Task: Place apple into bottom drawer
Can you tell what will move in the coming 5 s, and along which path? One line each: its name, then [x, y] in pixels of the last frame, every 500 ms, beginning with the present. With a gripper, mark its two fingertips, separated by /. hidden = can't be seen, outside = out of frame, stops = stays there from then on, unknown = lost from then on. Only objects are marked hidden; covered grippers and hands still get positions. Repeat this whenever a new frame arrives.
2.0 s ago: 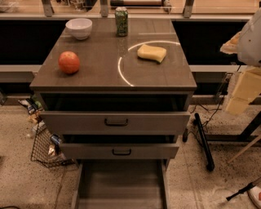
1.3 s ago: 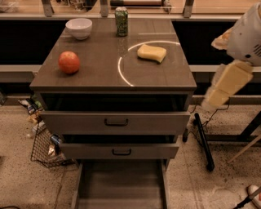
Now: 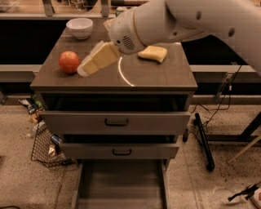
red apple: [69, 62] [69, 62] [69, 62] [69, 62] [69, 62] [69, 62] [69, 60] [71, 58] [82, 60] [91, 72] [91, 100]
robot gripper: [80, 73]/[104, 23] [80, 76]/[105, 31] [80, 79]/[106, 38] [77, 78]/[103, 41] [70, 79]/[95, 44] [65, 76]/[85, 47] [63, 66]/[73, 51] [65, 65]/[75, 49] [77, 67]/[85, 49] [85, 80]/[93, 59] [84, 110]/[93, 86]

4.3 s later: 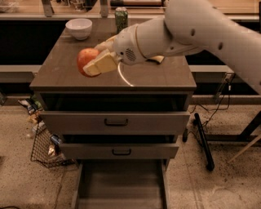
red apple: [91, 62] [91, 91] [91, 119] [93, 142] [101, 156] [109, 168] [112, 171] [113, 170] [122, 172] [128, 181] [130, 185]
robot gripper: [85, 71]/[93, 50] [84, 100]/[93, 77] [83, 129]/[93, 103] [86, 154]/[95, 126] [95, 168]/[103, 141] [104, 180]/[111, 155] [107, 182]/[114, 158] [108, 181]/[115, 158] [117, 182]/[124, 162] [124, 190]/[130, 171] [126, 194]/[132, 177]

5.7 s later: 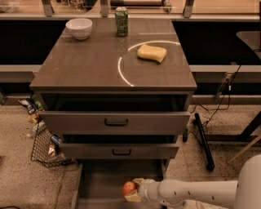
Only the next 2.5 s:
red apple: [130, 189] [128, 190] [126, 191] [126, 190] [129, 193] [131, 197]
robot gripper: [125, 197]/[132, 180] [124, 197]/[131, 182] [122, 198]/[129, 183] [122, 198]/[129, 182] [125, 197]/[137, 179] [128, 197]/[144, 176]

